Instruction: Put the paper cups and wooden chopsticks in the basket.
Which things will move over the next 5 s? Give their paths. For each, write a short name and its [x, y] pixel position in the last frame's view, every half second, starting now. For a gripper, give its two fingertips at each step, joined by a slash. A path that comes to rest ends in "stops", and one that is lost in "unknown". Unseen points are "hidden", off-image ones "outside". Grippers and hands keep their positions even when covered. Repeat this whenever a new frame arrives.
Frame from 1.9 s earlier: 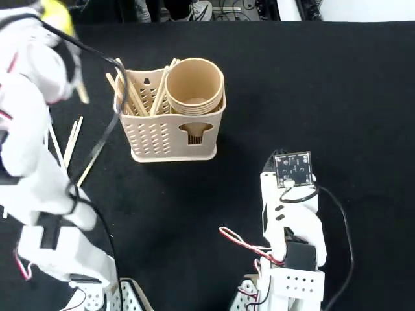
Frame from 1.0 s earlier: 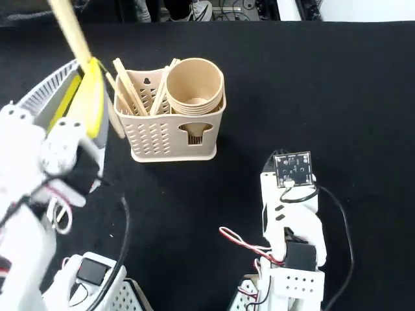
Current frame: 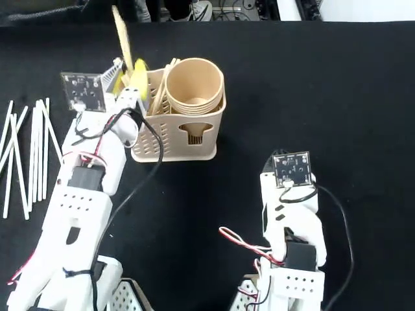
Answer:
wooden chopstick: [130, 68] [133, 102] stops
wooden chopstick: [36, 151] hidden [36, 151] [37, 150] [41, 149] [43, 131] [41, 102] [52, 74] [110, 53] [121, 77] [130, 97]
wooden chopstick: [40, 150] hidden [40, 150] [40, 150] [43, 150] hidden hidden hidden [45, 159] hidden hidden
wooden chopstick: [32, 159] hidden [32, 159] [32, 159] hidden hidden hidden hidden [42, 166] hidden hidden
wooden chopstick: [6, 154] hidden hidden hidden hidden hidden hidden hidden [15, 159] hidden hidden
wooden chopstick: [19, 167] hidden [19, 167] hidden hidden hidden hidden hidden [30, 166] hidden hidden
left gripper: [121, 59]/[139, 60] [77, 70]/[106, 63] [29, 119]/[58, 113] [18, 148]/[44, 141] [33, 150]/[48, 146] [40, 131]/[49, 129] [39, 104]/[48, 102] [51, 76]/[60, 73] [108, 49]/[117, 48] [72, 78]/[92, 75] [44, 104]/[72, 100]

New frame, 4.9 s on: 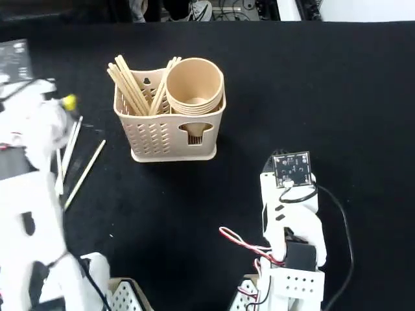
wooden chopstick: hidden hidden hidden [47, 155] [47, 152] [44, 139] [50, 119] [59, 81] [87, 54] [119, 51] [132, 95]
wooden chopstick: [58, 148] [56, 147] [55, 147] [53, 148] [50, 154] [47, 149] [53, 127] [53, 96] [29, 91] hidden hidden
left gripper: [44, 100]/[73, 97] [43, 116]/[68, 113] [41, 131]/[62, 130] [41, 144]/[57, 144] [44, 144]/[53, 144] [41, 131]/[51, 131] [46, 108]/[58, 108] [55, 73]/[69, 71] [82, 49]/[96, 44] [114, 40]/[123, 38] [124, 64]/[147, 62]

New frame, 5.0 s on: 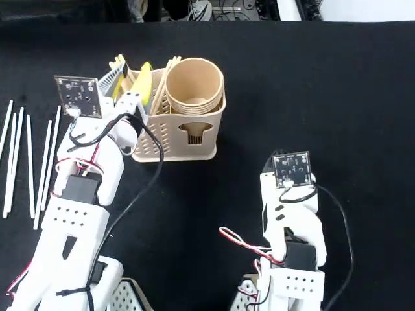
wooden chopstick: hidden hidden [98, 205] [98, 207] [95, 207] [87, 206] [78, 204] [75, 200] [74, 194] [73, 189] [69, 180]
wooden chopstick: hidden hidden [79, 185] [79, 185] [77, 187] [76, 189] [74, 190] [75, 188] [75, 185] [76, 182] [71, 175]
left gripper: [124, 64]/[147, 62] [89, 120]/[112, 124] [73, 162]/[96, 169] [83, 177]/[105, 184] [81, 173]/[101, 178] [78, 173]/[96, 178] [75, 172]/[91, 178] [78, 171]/[91, 176] [81, 170]/[92, 174] [85, 169]/[94, 172] [80, 160]/[89, 162]

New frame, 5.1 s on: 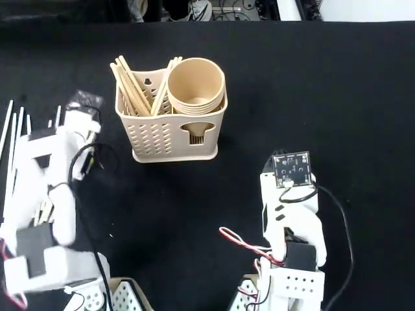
wooden chopstick: [68, 178] [45, 123] [58, 36] [94, 50] [125, 72] [131, 114] stops
wooden chopstick: [70, 174] [43, 117] [54, 32] [94, 49] [129, 68] [147, 93] stops
wooden chopstick: [43, 174] hidden [43, 174] hidden hidden hidden [45, 173] [54, 160] [48, 123] [41, 86] [48, 56]
wooden chopstick: [51, 157] hidden [51, 157] hidden hidden hidden [53, 157] [57, 150] [49, 115] [41, 80] [47, 52]
wooden chopstick: [66, 165] [66, 165] [66, 165] hidden hidden [66, 165] [66, 163] [66, 152] [71, 144] [75, 135] [79, 128]
wooden chopstick: [62, 170] [62, 170] [62, 170] hidden hidden [62, 170] [62, 168] [64, 160] [69, 165] [74, 171] [78, 175]
left gripper: [79, 157]/[88, 160] [35, 92]/[45, 92] [18, 1]/[31, 0] [73, 28]/[83, 26] [110, 53]/[123, 50] [72, 83]/[102, 78] [33, 142]/[58, 141] [53, 147]/[65, 147] [45, 114]/[56, 113] [37, 81]/[48, 79] [43, 53]/[54, 50]

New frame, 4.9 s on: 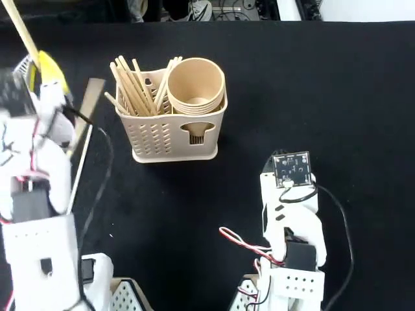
wooden chopstick: [36, 57] [99, 54] [126, 62] [134, 94] stops
wooden chopstick: [35, 52] [97, 51] [126, 58] [136, 93] stops
wooden chopstick: [79, 128] hidden hidden hidden hidden [89, 152] [87, 147] [60, 112] [36, 59] [73, 14] [114, 59]
wooden chopstick: [78, 175] hidden hidden hidden hidden [79, 170] [79, 165] [57, 131] [41, 77] [84, 27] [123, 62]
left gripper: [31, 54]/[41, 51] [91, 49]/[105, 45] [121, 60]/[133, 58] [99, 69]/[127, 67] [82, 116]/[108, 117] [73, 144]/[97, 146] [78, 146]/[92, 148] [55, 115]/[64, 116] [31, 60]/[41, 58] [59, 5]/[72, 0] [105, 51]/[123, 49]

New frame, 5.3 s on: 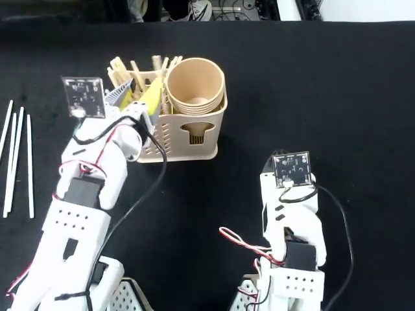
wooden chopstick: [161, 91] [167, 91] stops
wooden chopstick: [15, 159] hidden [15, 159] [16, 159] [21, 159] hidden hidden [49, 117] [84, 49] [129, 71] [160, 98]
wooden chopstick: [10, 165] hidden [10, 165] [12, 165] [19, 163] hidden hidden [51, 122] [189, 207] [193, 211] [193, 211]
left gripper: [133, 79]/[160, 78] [23, 91]/[53, 83] [1, 155]/[13, 146] [6, 154]/[27, 147] [17, 147]/[25, 144] [20, 142]/[29, 139] [22, 137]/[32, 134] [52, 111]/[62, 110] [75, 41]/[88, 38] [123, 65]/[134, 63] [110, 82]/[137, 80]

